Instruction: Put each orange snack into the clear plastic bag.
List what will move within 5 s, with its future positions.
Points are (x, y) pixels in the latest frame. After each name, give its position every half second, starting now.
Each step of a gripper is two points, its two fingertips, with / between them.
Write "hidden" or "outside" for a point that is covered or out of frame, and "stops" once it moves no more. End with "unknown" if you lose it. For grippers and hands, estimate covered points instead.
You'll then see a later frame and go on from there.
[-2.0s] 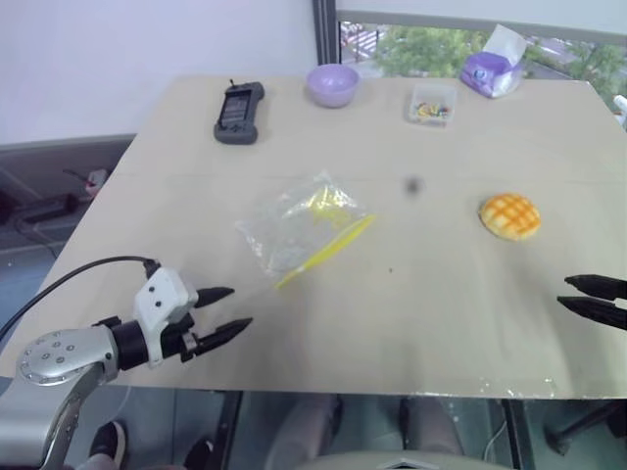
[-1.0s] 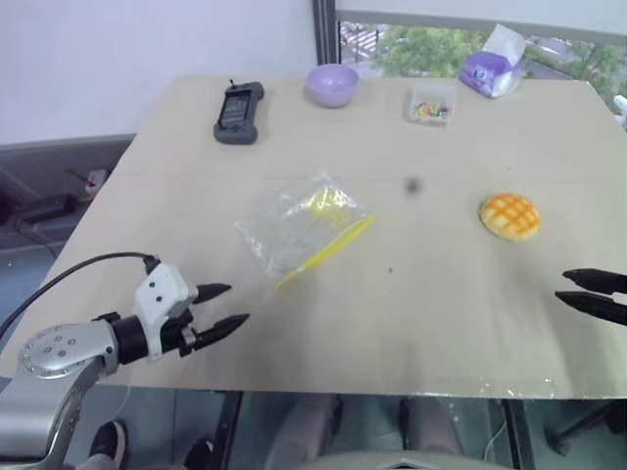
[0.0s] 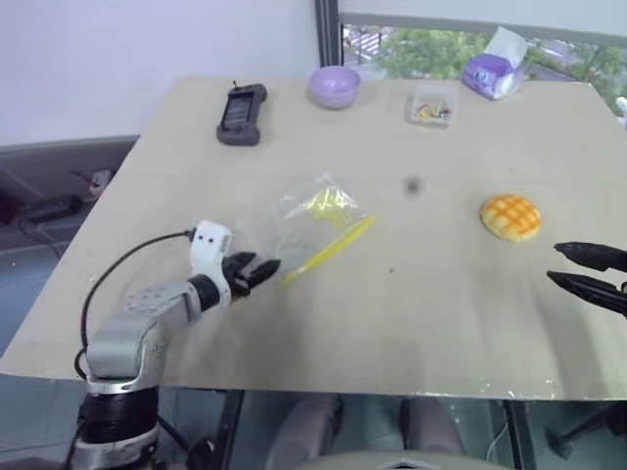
clear plastic bag with yellow zipper: (306, 228) (322, 224) (352, 223) (351, 213) (385, 206) (389, 206) (386, 207) (383, 206) (380, 206) (368, 204) (346, 197)
round orange bun: (510, 217) (512, 221) (520, 224) (509, 220) (506, 217) (506, 217) (506, 217) (506, 217) (505, 217) (503, 216) (498, 212)
left gripper: (256, 255)/(280, 261) (293, 241)/(300, 240) (313, 241)/(318, 241) (307, 224)/(312, 224) (360, 208)/(362, 208) (365, 202)/(368, 202) (363, 202)/(366, 202) (364, 203)/(367, 203) (364, 203)/(367, 204) (354, 205)/(361, 212) (345, 205)/(354, 225)
right gripper: (554, 247)/(547, 273) (547, 248)/(540, 274) (518, 248)/(510, 272) (429, 249)/(420, 269) (414, 231)/(402, 250) (429, 215)/(416, 234) (441, 214)/(428, 232) (435, 214)/(426, 227) (429, 214)/(424, 221) (416, 208)/(413, 213) (394, 192)/(391, 197)

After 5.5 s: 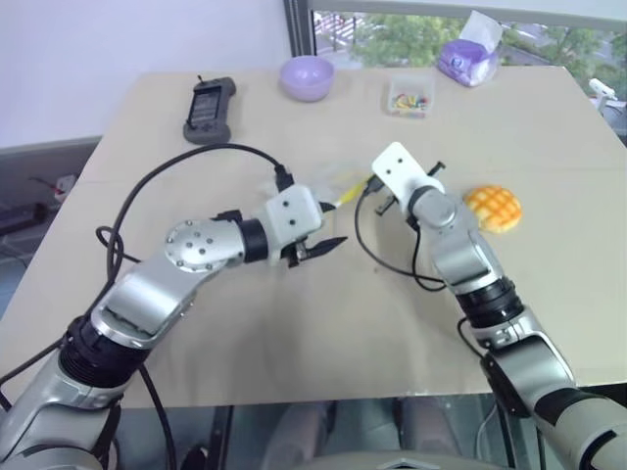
clear plastic bag with yellow zipper: (324, 191) (323, 189) (321, 187) (319, 184) (319, 183) (320, 184) (325, 184) (326, 184) (334, 188) (346, 198) (355, 196)
round orange bun: (493, 209) (488, 206) (484, 204) stops
left gripper: (336, 206)/(348, 238) (331, 204)/(344, 233) (322, 198)/(336, 225) (312, 192)/(328, 217) (316, 201)/(320, 206) (317, 202)/(320, 207) (319, 206)/(322, 210) (321, 206)/(324, 210) (334, 209)/(337, 214) (339, 217)/(341, 221) (337, 211)/(339, 216)
right gripper: (372, 176)/(368, 181) (369, 177)/(365, 182) (365, 180)/(361, 185) (362, 183)/(358, 188) (363, 181)/(358, 189) (369, 171)/(358, 194) (383, 183)/(360, 200) (377, 186)/(358, 199) (369, 190)/(354, 204) (385, 201)/(371, 221) (389, 197)/(374, 232)

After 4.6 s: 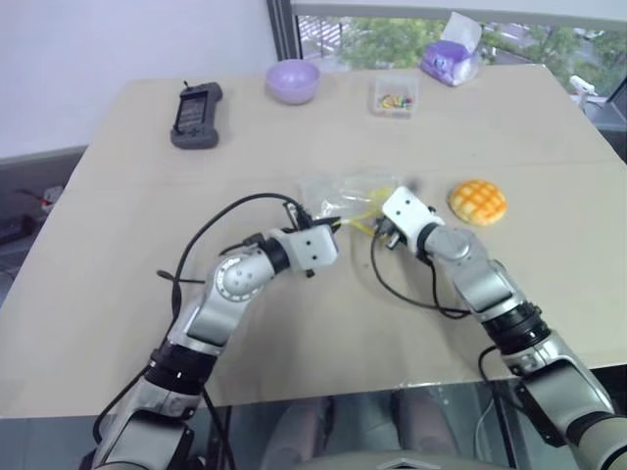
clear plastic bag with yellow zipper: (349, 201) (357, 195) (334, 183) (332, 182) (330, 183) (330, 183) (342, 187) (342, 188) (372, 194) (379, 198) (389, 203)
round orange bun: (477, 202) (480, 204) (488, 207) (484, 205) (488, 209) (484, 206) (399, 203) (397, 211) (406, 205) (395, 202) (387, 200)
left gripper: (340, 218)/(341, 223) (336, 210)/(338, 214) (315, 197)/(318, 201) (315, 197)/(317, 201) (312, 198)/(315, 202) (315, 198)/(317, 202) (339, 199)/(341, 203) (364, 207)/(366, 212) (366, 212)/(367, 217) (383, 217)/(383, 222) (390, 215)/(390, 221)
right gripper: (390, 204)/(375, 225) (389, 195)/(374, 234) (483, 159)/(444, 185) (485, 192)/(463, 196) (481, 204)/(470, 208) (481, 201)/(474, 205) (397, 195)/(391, 202) (395, 202)/(390, 209) (411, 197)/(406, 204) (401, 193)/(396, 200) (400, 186)/(386, 200)

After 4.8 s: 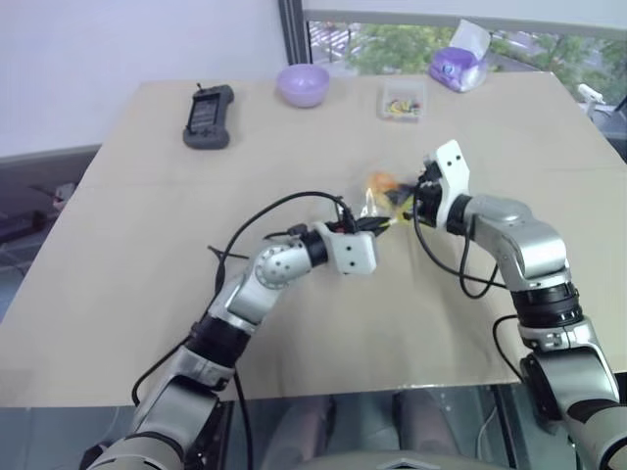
clear plastic bag with yellow zipper: (385, 199) (394, 209) (396, 206) (396, 207) (396, 196) (396, 169) (376, 151) (373, 199) (371, 201) stops
round orange bun: (385, 194) (390, 209) (385, 214) (384, 215) (386, 205) (394, 177) (371, 165) (365, 199) stops
left gripper: (390, 219)/(390, 224) (390, 210)/(391, 215) (367, 194)/(369, 200) (367, 197)/(369, 202) (364, 186)/(366, 191) (353, 147)/(355, 152) (339, 121)/(342, 127) (372, 191)/(374, 197) (369, 190)/(370, 197) (365, 191)/(367, 197) (362, 190)/(364, 197)
right gripper: (397, 186)/(384, 194) (405, 186)/(390, 209) (453, 209)/(437, 234) (442, 199)/(430, 227) (440, 190)/(433, 207) (450, 161)/(447, 164) (472, 120)/(467, 128) (411, 175)/(402, 195) (368, 184)/(363, 207) (368, 190)/(367, 198) (365, 190)/(364, 199)

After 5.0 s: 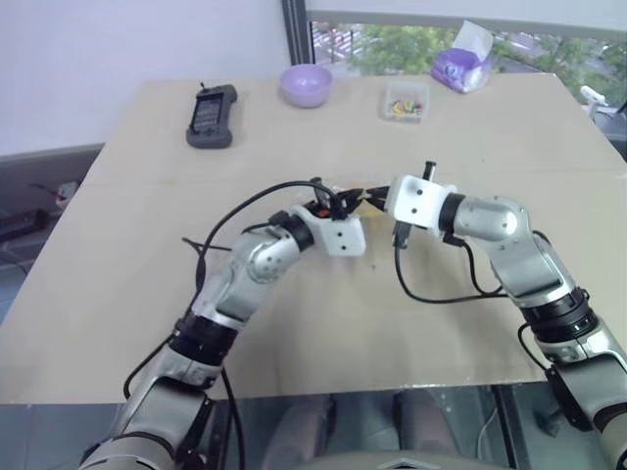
clear plastic bag with yellow zipper: (367, 202) (368, 202) (369, 200) (367, 202) (366, 203) (368, 202) (369, 201) (368, 199) (367, 195) (352, 181) (347, 191)
round orange bun: (363, 203) (364, 203) (365, 202) (364, 203) (363, 204) (364, 203) (364, 202) (363, 201) (363, 199) (351, 188) (349, 195)
left gripper: (362, 190)/(364, 197) (363, 189)/(364, 197) (364, 187)/(364, 195) (358, 190)/(358, 199) (357, 192)/(357, 201) (362, 191)/(362, 199) (363, 190)/(363, 198) (362, 187)/(362, 195) (360, 180)/(360, 188) (300, 161)/(304, 168) (305, 160)/(308, 168)
right gripper: (365, 190)/(364, 199) (366, 190)/(365, 199) (368, 189)/(367, 197) (373, 183)/(369, 200) (371, 178)/(365, 204) (366, 186)/(363, 201) (366, 191)/(365, 201) (368, 190)/(367, 200) (368, 187)/(367, 195) (399, 183)/(398, 188) (401, 181)/(400, 186)

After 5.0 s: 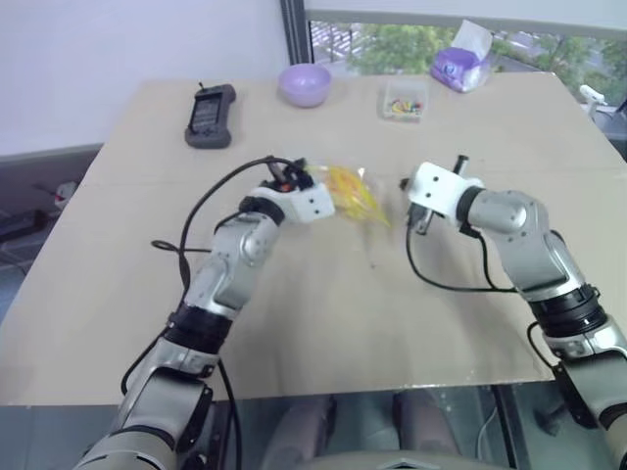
clear plastic bag with yellow zipper: (347, 191) (361, 197) (360, 197) (360, 197) (360, 197) (360, 197) (360, 197) (360, 197) (360, 196) (358, 189) (360, 183)
round orange bun: (349, 195) (359, 199) (358, 199) (358, 199) (358, 199) (358, 199) (358, 199) (358, 199) (358, 198) (359, 193) (363, 188)
left gripper: (305, 160)/(308, 168) (344, 178)/(344, 188) (345, 178)/(345, 188) (345, 179)/(345, 189) (345, 180)/(345, 190) (345, 180)/(345, 190) (346, 180)/(346, 190) (346, 180)/(346, 190) (343, 179)/(344, 188) (330, 172)/(332, 181) (324, 169)/(326, 178)
right gripper: (401, 181)/(400, 186) (367, 171)/(362, 198) (353, 182)/(352, 206) (354, 186)/(353, 198) (360, 181)/(356, 199) (361, 184)/(359, 196) (360, 180)/(356, 201) (357, 185)/(355, 197) (357, 187)/(356, 195) (376, 184)/(375, 190) (392, 180)/(391, 186)

